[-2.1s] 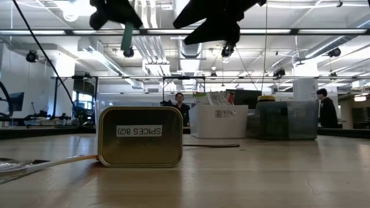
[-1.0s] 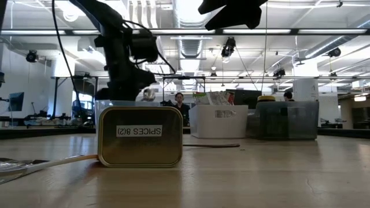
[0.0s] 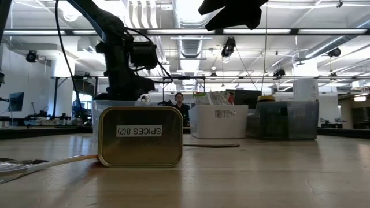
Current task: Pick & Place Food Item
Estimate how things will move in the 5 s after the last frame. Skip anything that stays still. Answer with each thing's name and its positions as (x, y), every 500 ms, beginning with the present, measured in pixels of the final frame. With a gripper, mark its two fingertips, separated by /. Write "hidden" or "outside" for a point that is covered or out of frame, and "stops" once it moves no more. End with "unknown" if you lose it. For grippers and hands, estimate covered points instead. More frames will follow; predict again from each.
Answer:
robot's left gripper: (126, 125)/(128, 125) (128, 125)/(130, 124) (128, 125)/(130, 124) (128, 125)/(131, 124) (134, 125)/(136, 125) (134, 114)/(135, 113) (120, 121)/(121, 121) (120, 122)/(124, 121) (118, 123)/(127, 120) (119, 107)/(129, 100) (84, 81)/(81, 65)

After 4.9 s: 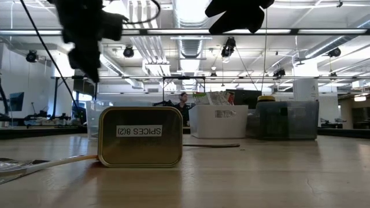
orange foil snack packet: (10, 169) (10, 169) (10, 169) (10, 147) (25, 74) hidden hidden hidden hidden (128, 0) (197, 34)
robot's left gripper: (98, 82)/(99, 69) outside outside outside outside outside outside outside outside outside outside
robot's right gripper: (207, 17)/(211, 33) (207, 16)/(210, 33) (208, 18)/(212, 35) (208, 18)/(212, 35) (210, 11)/(212, 29) outside outside outside outside outside (210, 2)/(210, 2)

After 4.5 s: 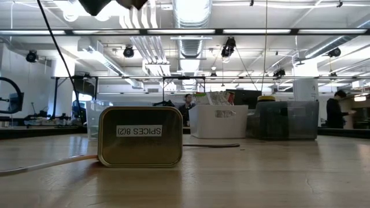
orange foil snack packet: (128, 0) (197, 34) (266, 67) (281, 77) (280, 77) (280, 80) (284, 94) (287, 107) (283, 112) (283, 112) (280, 110)
robot's left gripper: outside outside (117, 3)/outside (115, 7)/outside (114, 9)/outside (114, 9)/outside (114, 9)/outside (114, 9)/outside (114, 12)/outside (115, 13)/outside outside
robot's right gripper: outside (210, 2)/(210, 2) (265, 56)/(265, 56) (280, 72)/(281, 72) (274, 59)/(275, 59) (280, 72)/(281, 72) (282, 90)/(282, 90) (283, 103)/(283, 103) (283, 108)/(283, 108) (275, 100)/(282, 102) (265, 72)/(274, 76)

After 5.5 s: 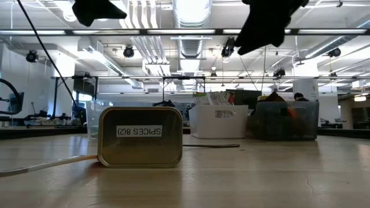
dark metal spoon: (200, 146) (200, 146) (200, 146) (200, 146) (201, 146) (202, 146) (203, 146) (209, 143) (213, 143) stops
robot's left gripper: (127, 14)/outside (121, 22)/outside (120, 24)/(114, 1) (119, 25)/(113, 3) stops
robot's right gripper: (237, 47)/(240, 54) (217, 71)/(216, 73) (215, 108)/(208, 108) (197, 133)/(195, 133) (200, 142)/(198, 141) (204, 162)/(200, 159) (200, 158)/(200, 158) (205, 139)/(205, 139) (216, 141)/(216, 141) (215, 144)/(217, 140) (195, 148)/(197, 146)

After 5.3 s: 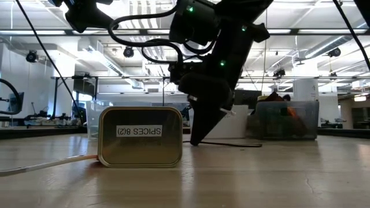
dark metal spoon: (215, 144) (209, 116) hidden hidden hidden hidden hidden hidden hidden hidden (129, 23)
robot's left gripper: (118, 26)/(111, 3) (119, 25)/(114, 2) (127, 18)/outside (146, 5)/outside outside outside outside outside outside outside outside
robot's right gripper: (196, 147)/(197, 147) (194, 114)/(194, 114) (177, 26)/(177, 26) outside outside outside outside outside outside outside outside

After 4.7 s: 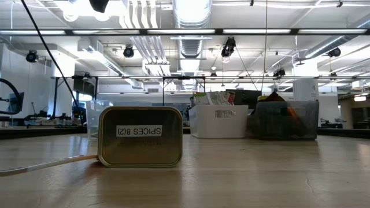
clear plastic bin: (119, 120) (119, 120) (119, 120) (119, 120) (118, 120) (115, 120) (109, 119) (107, 119) stops
dark metal spoon: hidden (129, 23) (130, 67) (129, 103) (123, 111) (118, 111) (114, 114) hidden hidden hidden hidden
robot's left gripper: outside (130, 34)/(130, 34) (125, 82)/(125, 82) (119, 113)/(119, 113) (116, 121)/(116, 121) (110, 117)/(110, 117) (102, 125)/(102, 125) (105, 125)/(105, 125) (104, 126)/(111, 123) (111, 119)/(120, 115) (111, 98)/(121, 92)
robot's right gripper: outside outside (215, 24)/(216, 25) (232, 52)/(232, 53) (239, 27)/(239, 27) (243, 33)/(243, 33) (243, 33)/(243, 33) (243, 33)/(243, 33) (243, 33)/(243, 33) (243, 33)/(243, 34) (244, 36)/(244, 36)

